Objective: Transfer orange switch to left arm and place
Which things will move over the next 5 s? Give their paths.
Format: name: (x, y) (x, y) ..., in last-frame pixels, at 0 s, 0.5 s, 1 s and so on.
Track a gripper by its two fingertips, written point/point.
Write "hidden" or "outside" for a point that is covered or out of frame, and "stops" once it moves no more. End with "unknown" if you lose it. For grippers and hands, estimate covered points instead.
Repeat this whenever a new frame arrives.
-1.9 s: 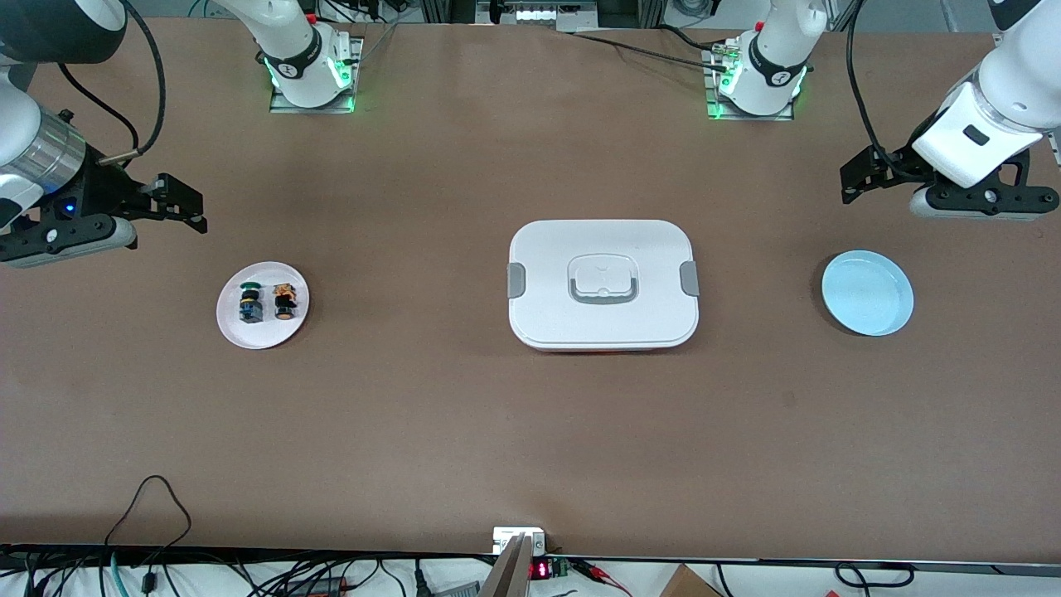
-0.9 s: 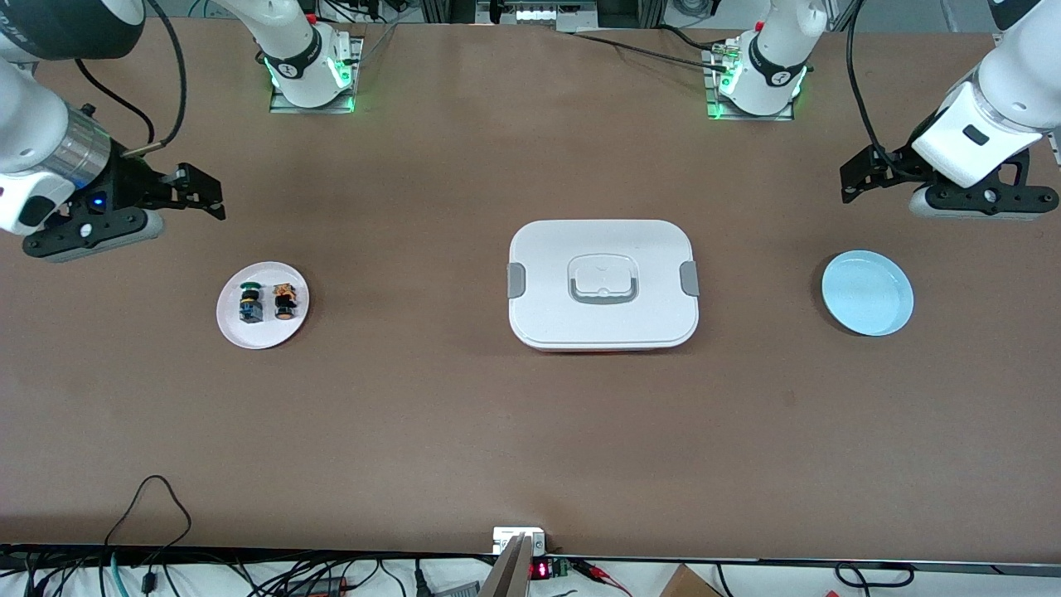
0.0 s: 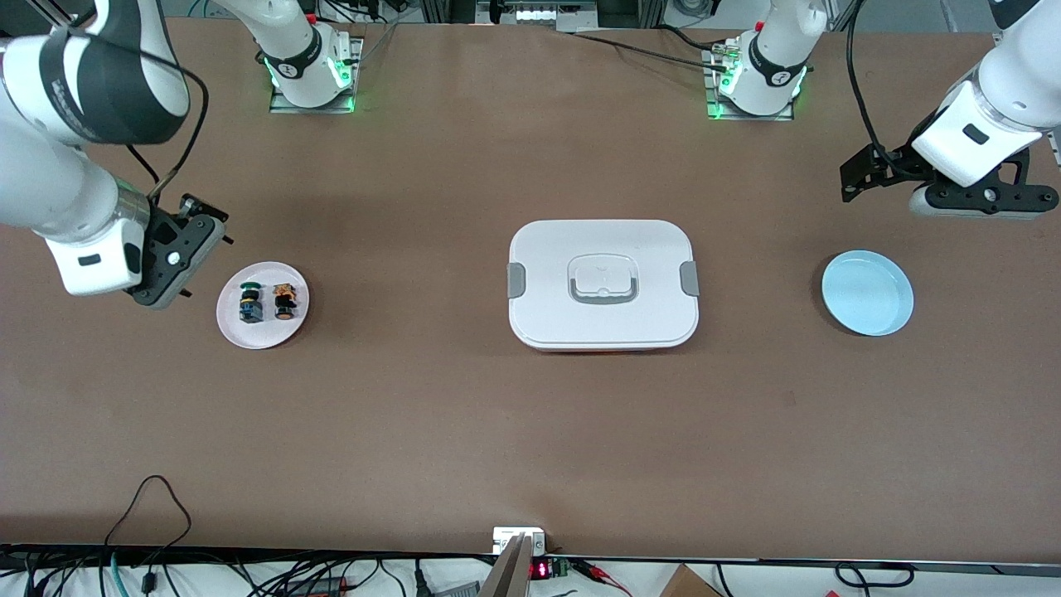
robot's right gripper: (187, 292)/(224, 244) (215, 321)/(233, 272) (262, 323)/(270, 280) (277, 317)/(278, 276) (278, 319)/(278, 280) (282, 319)/(282, 280) (288, 321)/(287, 283) (282, 321)/(282, 285) (283, 320)/(283, 286) (284, 319)/(284, 289) (293, 317)/(292, 286)

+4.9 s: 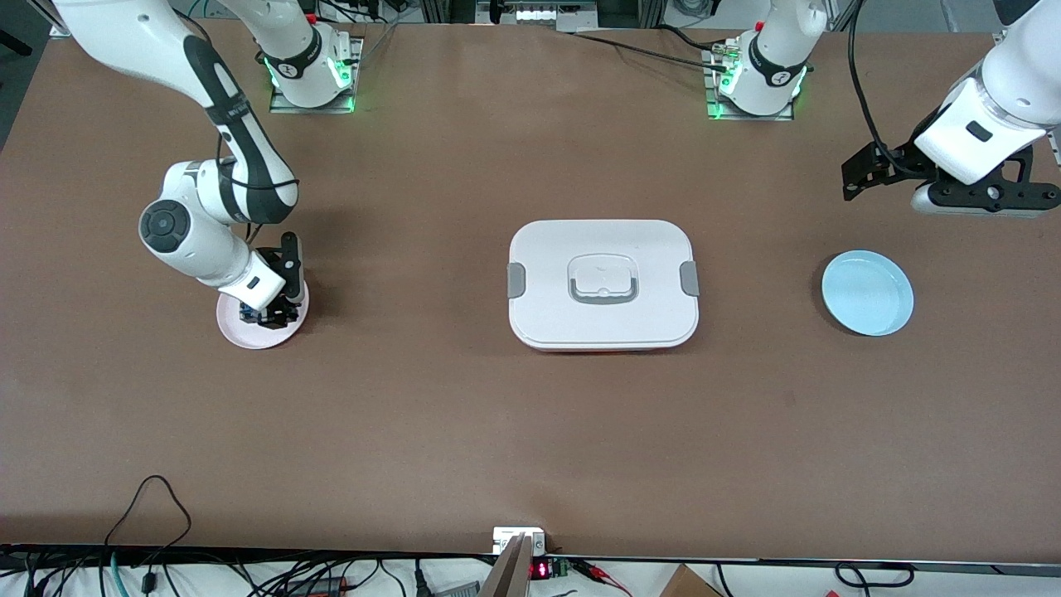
orange switch: (290, 297) (343, 276) (437, 242) (525, 212) (581, 197) (603, 191) (605, 191) (605, 191) (606, 192) (634, 201) (688, 224)
robot's left gripper: (847, 194)/(913, 197) (811, 175)/(868, 181) (752, 172)/(789, 180) (696, 186)/(711, 190) (659, 198)/(654, 197) (632, 187)/(624, 179) (612, 185)/(605, 178) (600, 182)/(597, 178) (600, 180)/(598, 178) (620, 182)/(626, 188) (680, 209)/(696, 220)
robot's right gripper: (290, 319)/(289, 288) (344, 299)/(344, 263) (442, 267)/(446, 227) (526, 235)/(531, 191) (592, 212)/(600, 168) (606, 212)/(614, 167) (608, 210)/(616, 165) (608, 210)/(616, 165) (606, 214)/(615, 163) (573, 244)/(586, 184) (492, 271)/(505, 210)

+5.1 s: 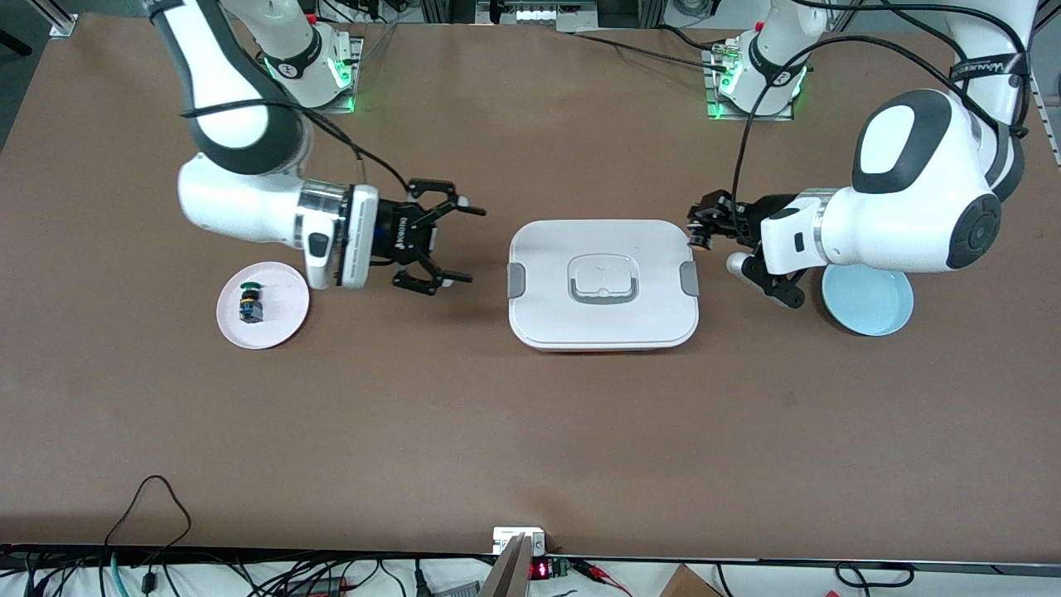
orange switch: (700, 229) hidden hidden (879, 309) stops
robot's left gripper: (693, 215)/(709, 227) (784, 247)/(801, 265) (864, 291)/(874, 312) (889, 292)/(895, 311) (877, 290)/(880, 308) (885, 288)/(885, 317) (917, 268)/(918, 314) (915, 238)/(938, 280) (847, 203)/(905, 228) (880, 214)/(947, 222) (868, 226)/(931, 227)
robot's right gripper: (471, 276)/(484, 216) (332, 282)/(350, 231) (247, 266)/(280, 224) (194, 239)/(245, 208) (149, 245)/(210, 219) (157, 241)/(219, 226) (156, 244)/(221, 235) (151, 250)/(217, 241) (144, 251)/(209, 243) (129, 258)/(193, 253) (139, 258)/(202, 252)

